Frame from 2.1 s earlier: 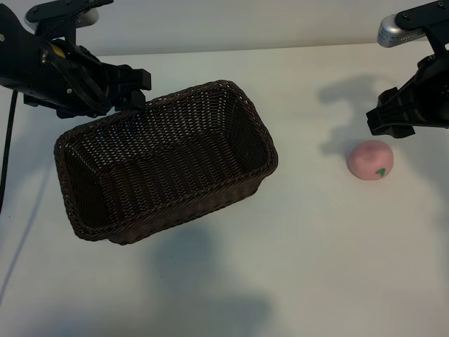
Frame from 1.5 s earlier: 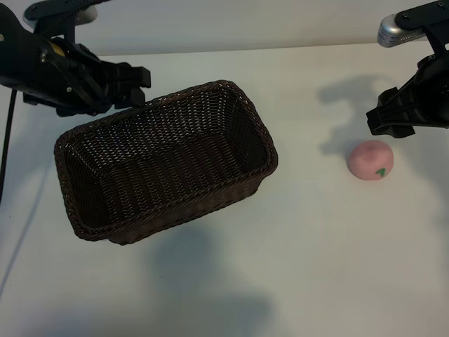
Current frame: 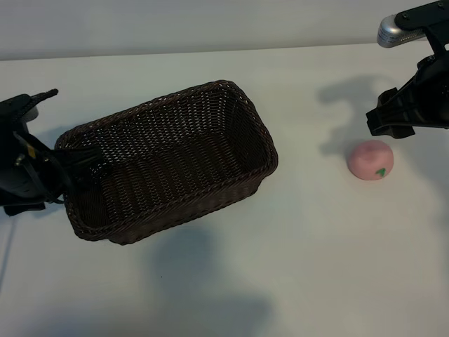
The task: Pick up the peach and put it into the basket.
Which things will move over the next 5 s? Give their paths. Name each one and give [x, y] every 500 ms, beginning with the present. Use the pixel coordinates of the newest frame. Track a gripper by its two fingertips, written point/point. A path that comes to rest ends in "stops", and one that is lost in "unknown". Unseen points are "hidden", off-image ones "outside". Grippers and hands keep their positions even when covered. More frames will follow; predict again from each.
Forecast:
dark brown wicker basket: [166, 161] [167, 161] [167, 161] [167, 161] [171, 163] [174, 161] [176, 158] [181, 149] [182, 135] [181, 138] [206, 121]
robot's left gripper: [46, 201]/[82, 186] [65, 194]/[98, 179] [74, 200]/[106, 186] [84, 197]/[108, 185] [87, 193]/[109, 182] [82, 158]/[102, 146] [84, 140]/[101, 128] [98, 133]/[113, 121] [91, 95]/[105, 83] [103, 111]/[118, 102] [117, 92]/[131, 81]

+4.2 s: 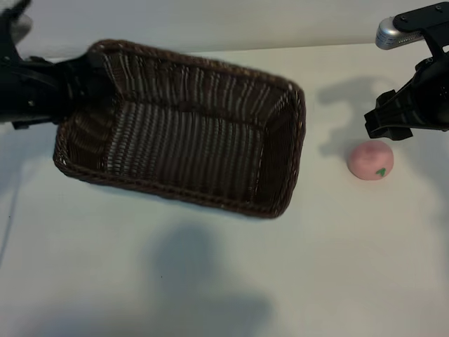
dark brown wicker basket: [182, 129] [187, 136] [218, 111] [226, 104] [230, 117] [234, 124] stops
robot's left gripper: [96, 93]/[111, 82] [103, 109]/[117, 98] [136, 88]/[149, 77] [145, 88]/[158, 76] [150, 106]/[163, 94] [155, 115]/[167, 103] [146, 107]/[173, 86] [126, 58]/[155, 44] [96, 36]/[130, 33] [7, 32]/[50, 37] outside

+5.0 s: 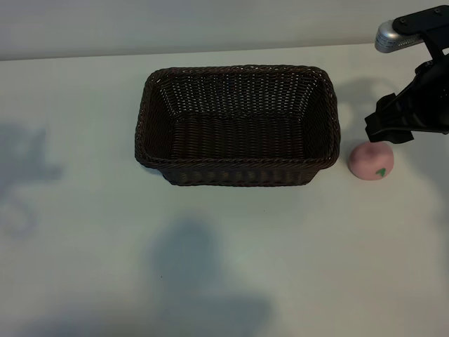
pink peach: [370, 160] [370, 160] [370, 160] [370, 160] [370, 160] [370, 160] [370, 160] [370, 160] [375, 111] [352, 87] [278, 103]
robot's right gripper: [373, 134]/[407, 124] [373, 135]/[407, 124] [373, 135]/[407, 125] [376, 133]/[410, 122] [374, 152]/[406, 142] [366, 162]/[397, 153] [359, 165]/[388, 157] [371, 161]/[374, 161] [379, 117]/[381, 116] [361, 81]/[363, 80] [272, 97]/[274, 96]

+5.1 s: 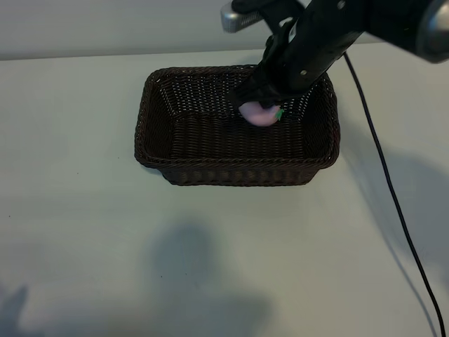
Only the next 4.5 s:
pink peach: [260, 107] [257, 123] [257, 142] stops
robot's right gripper: [264, 101]/[266, 100] [258, 121]/[262, 119] [241, 113]/[273, 98] [310, 51]/[346, 40] [431, 46]/outside outside outside outside outside outside

